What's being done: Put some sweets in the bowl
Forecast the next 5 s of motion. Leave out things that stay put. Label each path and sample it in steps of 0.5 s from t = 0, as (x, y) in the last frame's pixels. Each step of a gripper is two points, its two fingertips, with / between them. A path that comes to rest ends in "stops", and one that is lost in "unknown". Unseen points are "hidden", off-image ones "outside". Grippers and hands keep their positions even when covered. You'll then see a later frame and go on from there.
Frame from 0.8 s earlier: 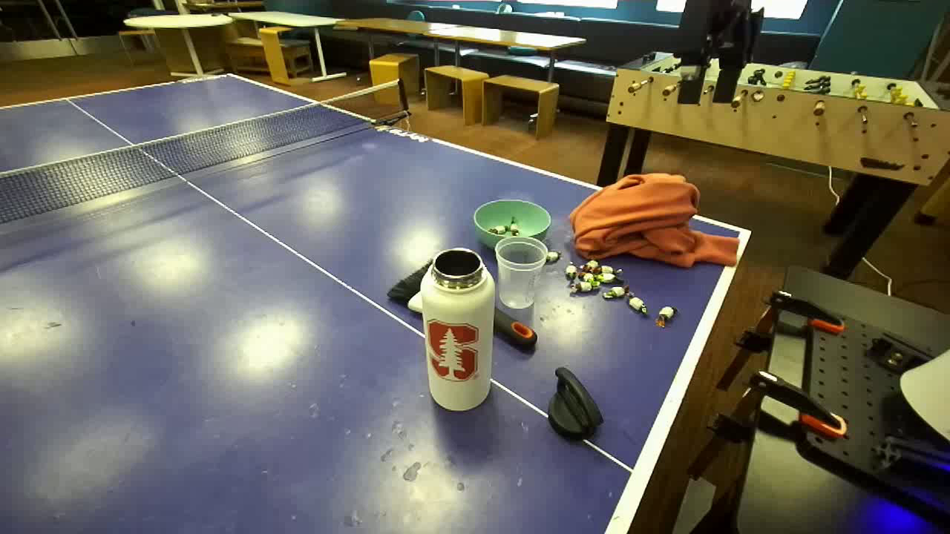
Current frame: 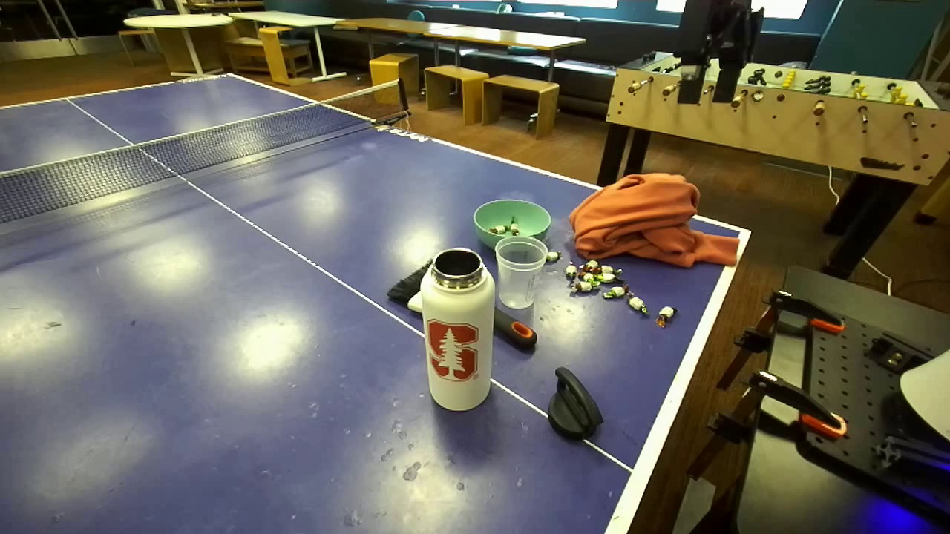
gripper: (717, 102)/(687, 103) (664, 144)/(627, 148) (657, 206)/(619, 216) (656, 202)/(617, 211) (645, 225)/(606, 234) (626, 254)/(589, 264) (617, 268)/(578, 275) (605, 275)/(570, 281) (601, 281)/(567, 286) (589, 282)/(576, 284) (583, 282)/(582, 283)

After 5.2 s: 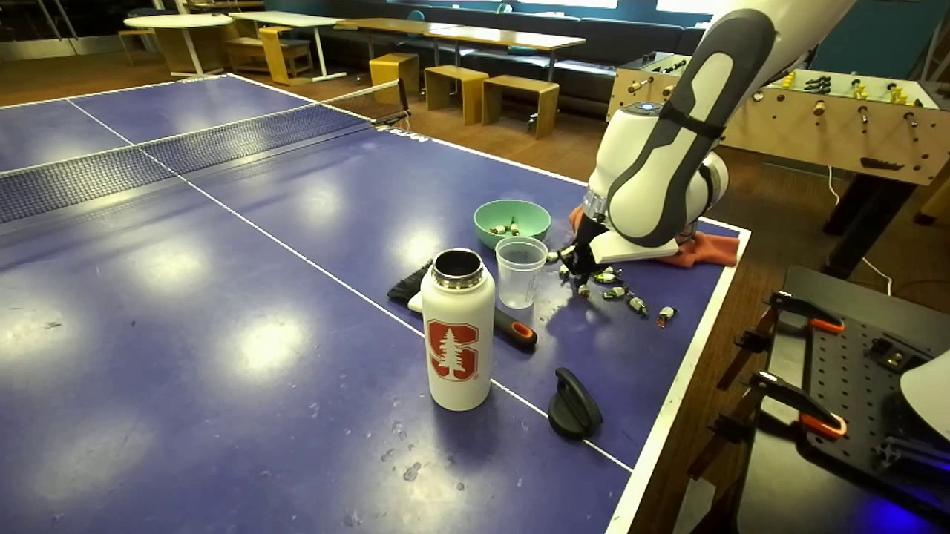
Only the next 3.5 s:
white and green wrapped sweet: (583, 289) (578, 249) (560, 209) (547, 184) (537, 171) (518, 185) (509, 208) (508, 224)
gripper: (581, 281)/(579, 282) (574, 241)/(573, 241) (553, 189)/(552, 189) (551, 184)/(549, 183) (536, 161)/(535, 160) (516, 172)/(515, 172) (507, 186)/(506, 186) (515, 182)/(493, 182)

